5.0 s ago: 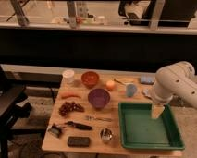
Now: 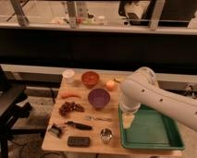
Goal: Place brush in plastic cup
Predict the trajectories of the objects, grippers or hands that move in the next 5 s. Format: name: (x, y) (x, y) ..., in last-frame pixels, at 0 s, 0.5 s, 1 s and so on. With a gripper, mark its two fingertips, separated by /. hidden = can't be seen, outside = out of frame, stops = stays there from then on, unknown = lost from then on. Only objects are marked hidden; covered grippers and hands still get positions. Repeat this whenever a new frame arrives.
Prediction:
robot's right gripper: (125, 125)/(118, 101) (119, 127)/(112, 103) (112, 129)/(105, 105) (108, 131)/(100, 106) (99, 131)/(91, 107) (93, 130)/(85, 107) (91, 133)/(84, 111) (90, 134)/(83, 111) (88, 135)/(81, 113) (87, 135)/(80, 114) (85, 136)/(78, 114)

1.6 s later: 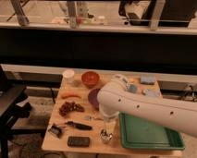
robot's right gripper: (108, 130)/(100, 106) (96, 131)/(88, 108) (92, 131)/(85, 108) (91, 133)/(84, 111) (90, 134)/(83, 112) (88, 135)/(81, 113) (86, 135)/(79, 114) (84, 135)/(79, 115) (83, 133)/(80, 117) (84, 133)/(81, 117) (85, 133)/(82, 118)

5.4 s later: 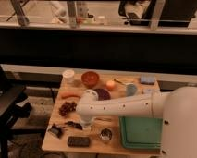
black-handled brush: (70, 128) (70, 128) (70, 128) (70, 128) (70, 129) (69, 131) (69, 131) (69, 131) (70, 129) (70, 126) (72, 123)
robot's right gripper: (85, 134)/(82, 119) (85, 134)/(82, 119) (84, 133)/(81, 118) (84, 133)/(81, 120) (84, 132)/(81, 121) (83, 128)/(82, 124) (83, 125)/(82, 122) (82, 123)/(82, 121) (80, 120)/(80, 118) (79, 116)/(78, 115) (77, 113)/(76, 112)

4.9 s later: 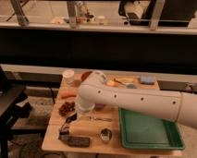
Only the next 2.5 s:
black-handled brush: (71, 124) (74, 117) (75, 114) (78, 111) (84, 105) (87, 102)
robot's right gripper: (77, 114)/(77, 112) (75, 111)/(75, 110) (74, 109)/(73, 108) (76, 104)/(76, 103) (83, 98)/(82, 97) (91, 93)/(91, 92)

